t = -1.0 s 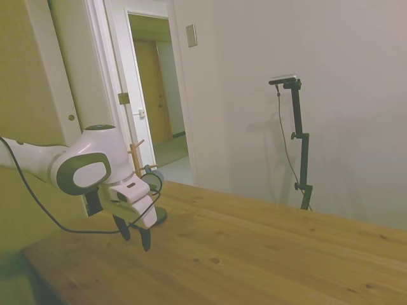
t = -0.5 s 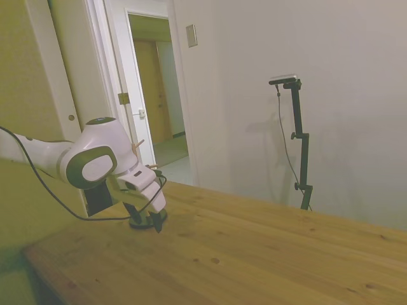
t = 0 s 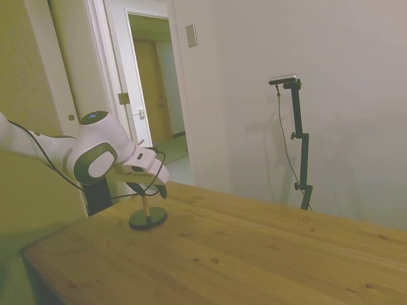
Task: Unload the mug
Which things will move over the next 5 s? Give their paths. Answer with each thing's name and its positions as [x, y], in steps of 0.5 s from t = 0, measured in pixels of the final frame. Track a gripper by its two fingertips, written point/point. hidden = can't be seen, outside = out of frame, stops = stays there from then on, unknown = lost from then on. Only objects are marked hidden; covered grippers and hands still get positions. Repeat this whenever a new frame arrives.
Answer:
blue-green mug: [152, 183] [151, 184] [151, 184] [151, 184] [151, 184] [151, 184] [151, 183] [151, 178] [151, 176] [158, 175] [192, 185]
gripper: [165, 200]/[145, 197] [173, 191]/[152, 189] [173, 186]/[153, 186] [174, 184]/[154, 184] [175, 182]/[156, 182] [170, 183]/[158, 183] [165, 182]/[161, 182] [163, 179]/[163, 179] [162, 176]/[162, 176] [168, 175]/[168, 175] [197, 177]/[197, 177]

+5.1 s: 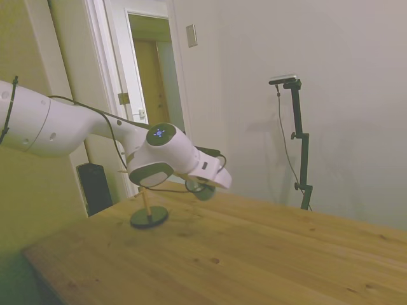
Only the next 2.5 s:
blue-green mug: [200, 187] [209, 211] [208, 222] [214, 233] [215, 235] [216, 237]
gripper: [208, 186]/[208, 186] [216, 216]/[216, 216] [218, 225]/[218, 225] [226, 241]/[226, 241] [226, 244]/[226, 244] [229, 235]/[223, 232]

